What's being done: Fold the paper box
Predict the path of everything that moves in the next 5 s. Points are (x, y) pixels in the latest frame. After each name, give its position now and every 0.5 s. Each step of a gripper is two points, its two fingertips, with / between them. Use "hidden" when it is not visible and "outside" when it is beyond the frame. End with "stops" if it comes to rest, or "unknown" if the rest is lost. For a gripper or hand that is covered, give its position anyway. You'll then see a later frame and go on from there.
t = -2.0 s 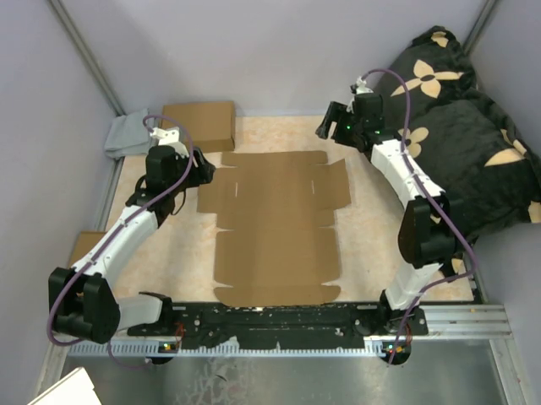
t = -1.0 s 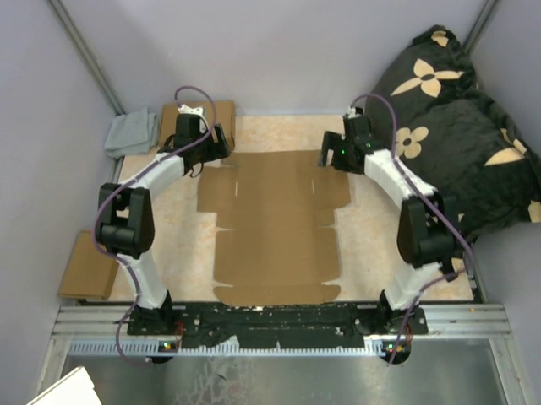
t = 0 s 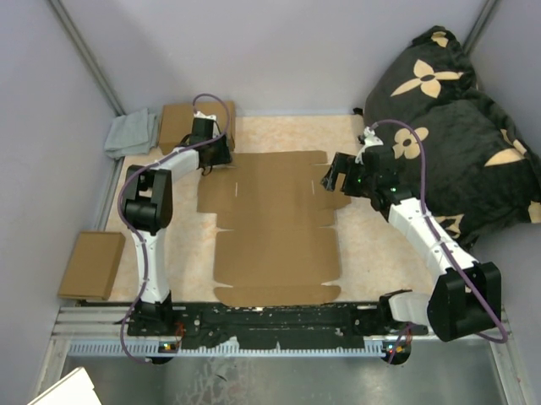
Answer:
brown cardboard box blank: (276, 224) (278, 225) (276, 234) (275, 238) (275, 242) (275, 242) (264, 244) (255, 246) stops
robot's left gripper: (219, 161)/(231, 159) (230, 156)/(230, 156) (228, 158)/(228, 158) (228, 160)/(228, 160) (229, 166)/(229, 166) (228, 167)/(228, 167) (228, 167)/(228, 167) (228, 168)/(228, 168) (236, 169)/(236, 169) (240, 173)/(244, 173) (240, 174)/(244, 173)
robot's right gripper: (323, 181)/(347, 185) (322, 185)/(347, 189) (317, 162)/(342, 167) (308, 158)/(331, 161) (306, 163)/(328, 165) (304, 168)/(325, 171) (298, 173)/(316, 174) (290, 172)/(308, 171) (270, 171)/(287, 170) (270, 174)/(288, 174) (293, 170)/(313, 171)

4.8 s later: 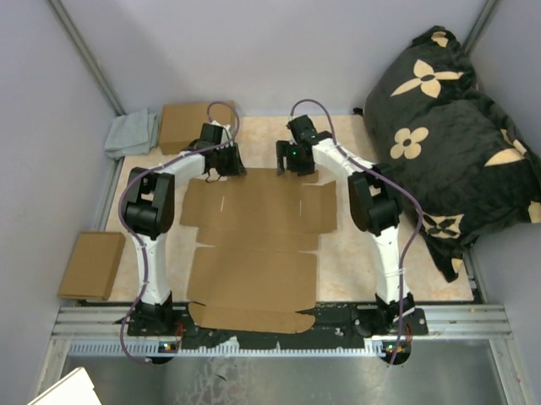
brown cardboard box blank: (256, 246) (256, 246) (257, 245) (263, 245) (276, 248) (277, 249) (276, 249) (275, 248) (277, 248) (281, 248) (282, 244)
robot's left gripper: (240, 174)/(245, 173) (241, 173)/(245, 172) (241, 173)/(245, 172) (240, 173)/(244, 172) (253, 178)/(257, 177) (253, 178)/(257, 177) (254, 178)/(257, 177) (253, 178)/(256, 177) (253, 178)/(256, 177) (253, 178)/(257, 176) (250, 172)/(255, 170)
robot's right gripper: (279, 174)/(298, 174) (306, 174)/(327, 177) (310, 175)/(316, 176) (310, 172)/(315, 173) (292, 160)/(298, 160) (308, 164)/(321, 167) (317, 171)/(329, 174) (316, 172)/(326, 173) (288, 176)/(298, 176) (288, 175)/(297, 176) (288, 169)/(298, 171)

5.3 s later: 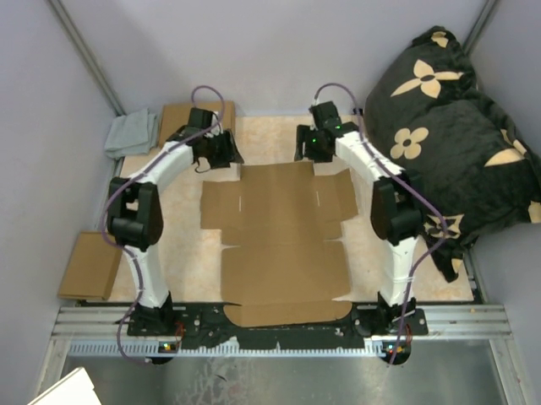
brown cardboard box blank: (282, 242) (282, 242) (282, 242) (282, 242) (282, 242) (282, 242) (276, 239) (276, 239) (276, 239) (276, 239) (274, 232)
robot's left gripper: (231, 165)/(243, 161) (216, 228)/(229, 222) (217, 233)/(230, 226) (224, 231)/(234, 225) (235, 226)/(245, 221) (249, 231)/(258, 226) (257, 230)/(265, 225) (252, 202)/(263, 197) (218, 149)/(231, 145) (219, 170)/(230, 167) (224, 173)/(224, 173)
robot's right gripper: (296, 160)/(313, 162) (323, 227)/(349, 231) (318, 225)/(341, 229) (318, 227)/(339, 231) (311, 222)/(332, 224) (300, 227)/(320, 229) (293, 223)/(312, 225) (305, 207)/(327, 208) (324, 210)/(348, 211) (326, 219)/(351, 220) (324, 221)/(349, 221)

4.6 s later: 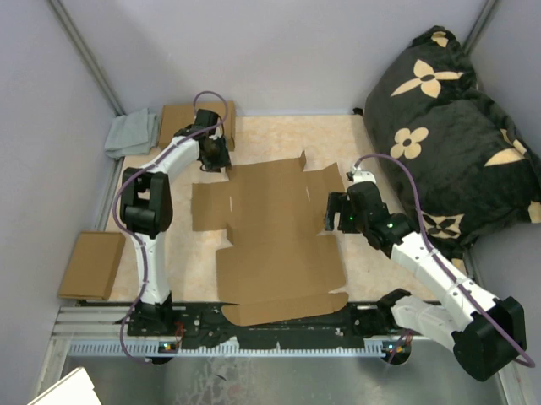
brown cardboard box blank: (276, 239) (274, 230) (273, 221) (265, 220) (261, 216) (262, 225) (266, 240) (271, 239) (274, 243) stops
robot's left gripper: (221, 171)/(229, 168) (220, 175)/(220, 175) (218, 155)/(218, 155) (209, 158)/(209, 158) (210, 157)/(210, 157) (206, 156)/(213, 159) (202, 154)/(216, 159) (218, 164)/(231, 169) (233, 176)/(245, 179) (236, 182)/(249, 186) (237, 183)/(250, 187)
robot's right gripper: (326, 219)/(351, 220) (323, 218)/(348, 218) (316, 175)/(343, 171) (316, 168)/(339, 163) (308, 150)/(320, 147) (311, 166)/(311, 166) (321, 186)/(321, 186) (312, 170)/(312, 170) (303, 177)/(303, 177) (300, 175)/(302, 174) (299, 186)/(306, 182)

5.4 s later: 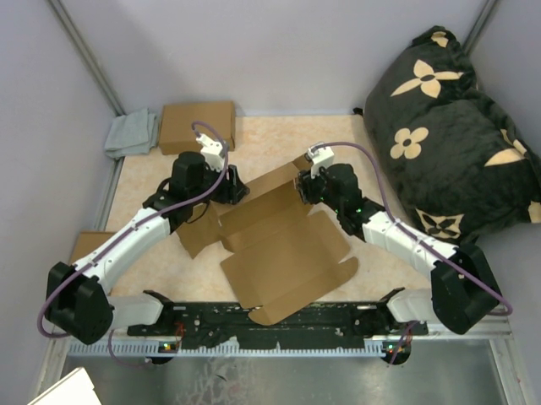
robot's right gripper: (297, 185)/(309, 179) (330, 169)/(347, 166) (325, 170)/(340, 167) (322, 168)/(324, 167) (321, 184)/(322, 184) (312, 195)/(314, 195) (296, 208)/(306, 203) (340, 165)/(350, 165) (324, 163)/(335, 162) (316, 177)/(325, 174) (310, 193)/(319, 188)

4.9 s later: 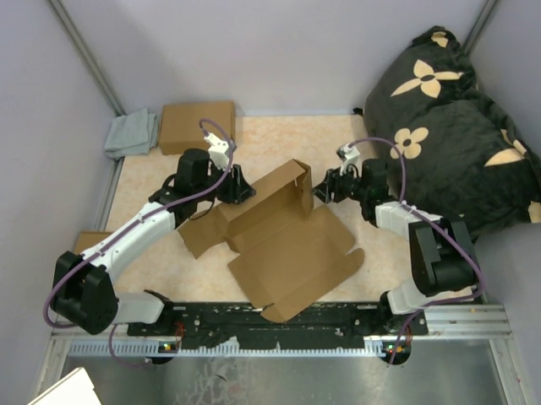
brown cardboard box blank: (276, 240) (276, 240) (275, 240) (275, 240) (270, 242) (266, 245) (265, 246) (267, 246) (258, 252) stops
robot's right gripper: (311, 189)/(320, 185) (306, 193)/(315, 186) (295, 192)/(303, 183) (294, 194)/(302, 185) (291, 197)/(298, 188) (288, 191)/(290, 189) (285, 193)/(289, 189) (282, 186)/(282, 186) (291, 194)/(291, 194) (296, 210)/(302, 208) (308, 214)/(308, 214)

